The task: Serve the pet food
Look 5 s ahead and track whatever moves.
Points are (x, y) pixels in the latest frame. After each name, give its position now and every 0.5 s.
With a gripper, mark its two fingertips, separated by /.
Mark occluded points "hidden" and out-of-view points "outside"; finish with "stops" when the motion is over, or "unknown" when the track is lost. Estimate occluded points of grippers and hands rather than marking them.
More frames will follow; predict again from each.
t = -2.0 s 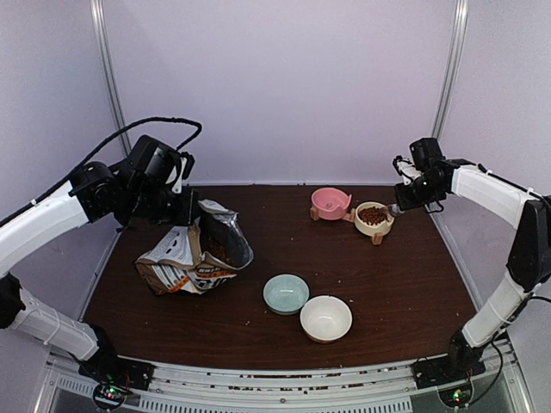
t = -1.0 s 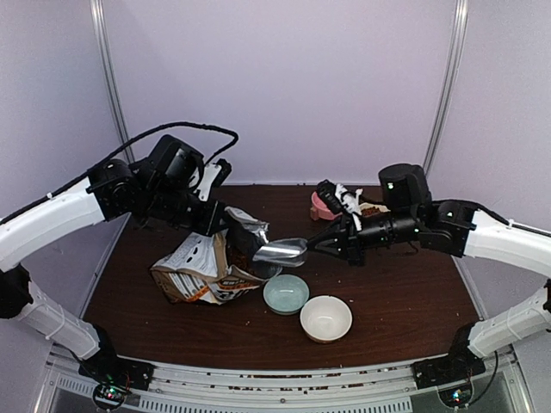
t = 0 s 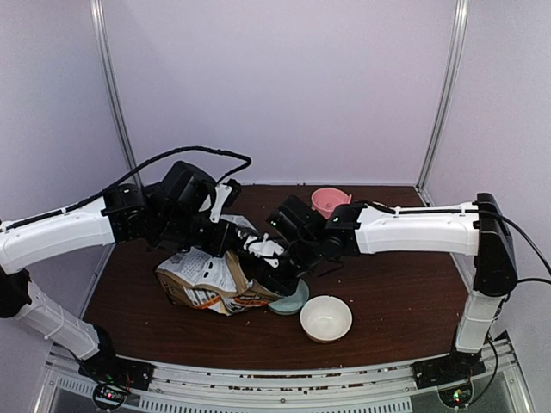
pet food bag: (220, 269) (216, 268) (214, 264) (210, 261) (208, 259) stops
metal scoop: hidden hidden hidden hidden hidden (241, 266) (251, 257) (258, 250) (275, 225) (332, 181) (346, 188)
robot's left gripper: (239, 242)/(239, 243) (196, 231)/(217, 234) (160, 268)/(170, 267) (162, 270)/(171, 269) (163, 241)/(188, 239) (198, 225)/(225, 230) (214, 226)/(237, 231) (222, 224)/(222, 224) (217, 221)/(218, 221) stops
robot's right gripper: (261, 286)/(262, 285) (252, 286)/(252, 285) (243, 284)/(243, 282) (227, 277)/(228, 276) (236, 268)/(237, 267) (253, 264)/(253, 262) (266, 259)/(267, 257) (277, 253)/(278, 251) (297, 230)/(298, 229) (347, 181)/(348, 180) (355, 185)/(357, 184)

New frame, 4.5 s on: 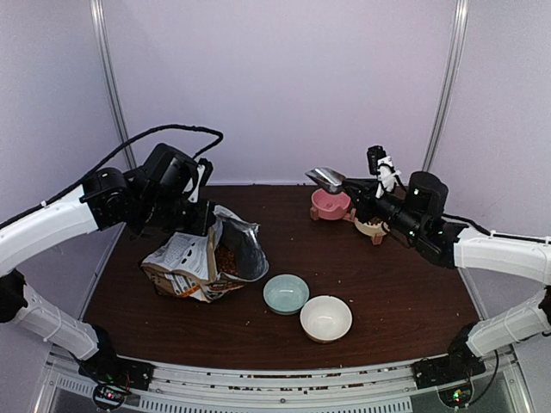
metal scoop: (331, 181) (345, 188) (347, 190) (352, 192) (328, 194) (281, 241) (257, 267) hidden hidden hidden (247, 258)
robot's left gripper: (212, 220)/(213, 220) (213, 220)/(214, 220) (213, 220)/(214, 220) (215, 220)/(215, 220) (220, 221)/(221, 221) (220, 221)/(224, 222) (145, 245)/(164, 241) (161, 262)/(167, 260) (160, 262)/(169, 260) (154, 241)/(173, 239) (189, 225)/(213, 228)
robot's right gripper: (344, 182)/(346, 182) (355, 184)/(356, 184) (354, 183)/(355, 182) (357, 183)/(358, 182) (340, 187)/(341, 186) (269, 254)/(270, 253) (260, 267)/(261, 266) (234, 272)/(235, 271) (211, 272)/(212, 270) (233, 252)/(234, 250) (258, 256)/(259, 255)

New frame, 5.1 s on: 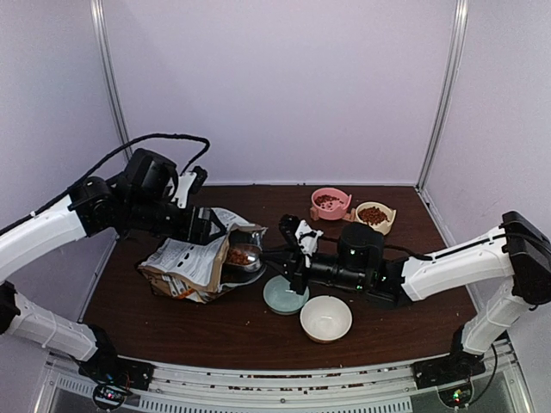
metal scoop: (249, 257) (253, 256) (263, 245) (279, 217) (343, 195) (375, 191) (382, 202) (368, 207) (336, 206) (288, 235) hidden
robot's left gripper: (199, 227)/(224, 231) (216, 229)/(234, 234) (210, 220)/(211, 220) (200, 216)/(201, 216) (196, 215)/(197, 216) (196, 216)/(197, 216) (194, 216)/(195, 216) (194, 216)/(195, 216) (202, 221)/(203, 221) (209, 229)/(210, 229) (184, 224)/(202, 227)
robot's right gripper: (261, 256)/(262, 254) (270, 256)/(271, 254) (284, 247)/(285, 246) (284, 220)/(285, 219) (362, 179)/(364, 178) (387, 200)/(388, 199) (390, 203)/(392, 203) (396, 199)/(398, 199) (390, 187)/(391, 186) (293, 235)/(294, 234) (258, 280)/(259, 279)

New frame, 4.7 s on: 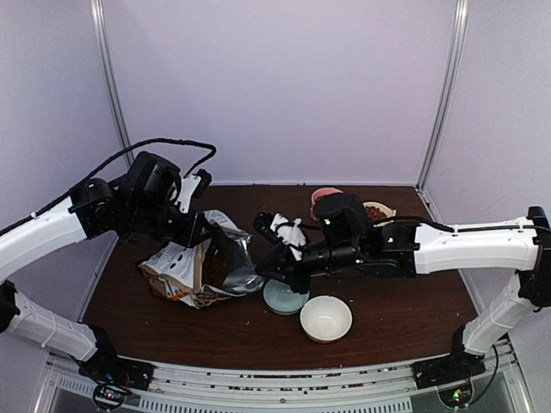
pet food bag: (200, 263) (205, 268) (207, 271) (202, 268) (195, 263) (190, 261) stops
metal scoop: (249, 277) hidden hidden hidden hidden (234, 266) (247, 264) (262, 253) (297, 217) (346, 173) (352, 179)
robot's left gripper: (211, 232)/(214, 233) (147, 249)/(164, 247) (153, 269)/(164, 267) (150, 270)/(161, 268) (147, 253)/(164, 250) (162, 233)/(181, 232) (192, 235)/(219, 242) (203, 245)/(209, 247) (205, 243)/(206, 243) (197, 238)/(197, 238) (195, 238)/(195, 238)
robot's right gripper: (258, 268)/(259, 267) (258, 294)/(259, 292) (247, 297)/(248, 296) (218, 285)/(219, 284) (222, 272)/(223, 271) (247, 267)/(248, 265) (259, 267)/(260, 265) (277, 258)/(278, 256) (315, 222)/(317, 220) (355, 172)/(356, 171) (358, 173)/(360, 172)

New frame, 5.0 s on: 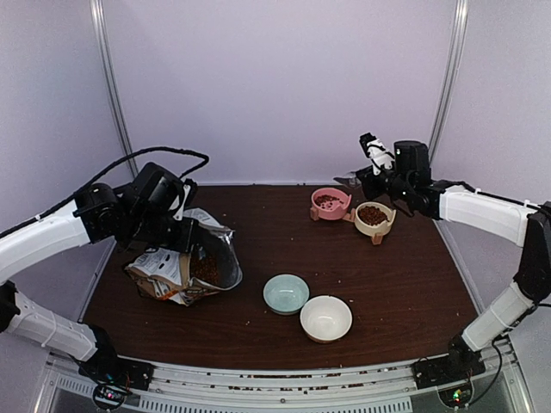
pet food bag: (186, 261) (185, 261) (185, 261) (185, 262) (191, 267) (191, 267) (190, 267) (189, 268) (187, 268) (221, 283) (245, 294)
metal scoop: (352, 179) (348, 186) (350, 193) (357, 206) (358, 253) (364, 258) hidden hidden (360, 261) stops
robot's left gripper: (195, 238)/(195, 238) (193, 237)/(194, 237) (193, 237)/(194, 237) (196, 238)/(197, 238) (196, 240)/(196, 240) (194, 238)/(194, 238) (192, 238)/(192, 238) (190, 239)/(190, 239) (188, 238)/(189, 238) (221, 245)/(221, 245) (252, 229)/(267, 233)
robot's right gripper: (359, 173)/(360, 173) (352, 184)/(354, 184) (352, 183)/(354, 182) (364, 202)/(365, 201) (363, 240)/(369, 239) (375, 225)/(401, 225) (329, 234)/(358, 234) (224, 276)/(256, 269) (231, 269)/(231, 269) (224, 226)/(224, 226) (231, 221)/(231, 221)

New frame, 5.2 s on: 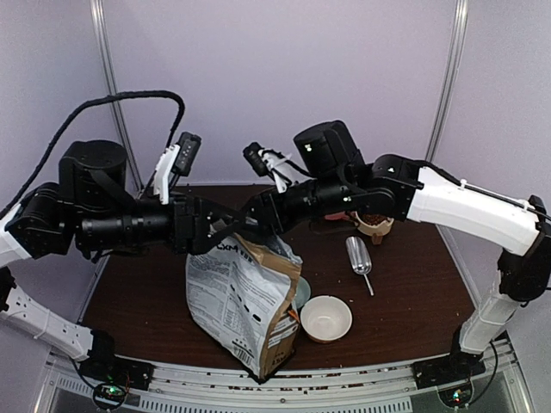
pet food bag: (244, 294) (243, 291) (243, 290) (249, 295) (257, 302) (265, 309) stops
robot's left gripper: (221, 211)/(244, 218) (163, 193)/(187, 198) (180, 204)/(195, 215) (182, 178)/(193, 205) (256, 226)/(264, 266) (268, 241)/(271, 262) (272, 248)/(274, 265) (301, 247)/(305, 270) (321, 262)/(322, 269) (320, 262)/(321, 271) (300, 260)/(300, 261)
robot's right gripper: (234, 220)/(252, 212) (292, 232)/(317, 210) (265, 279)/(286, 259) (278, 277)/(278, 276) (303, 277)/(303, 270) (325, 278)/(328, 259) (328, 263)/(329, 259) (330, 260)/(330, 259) (332, 261)/(332, 260) stops

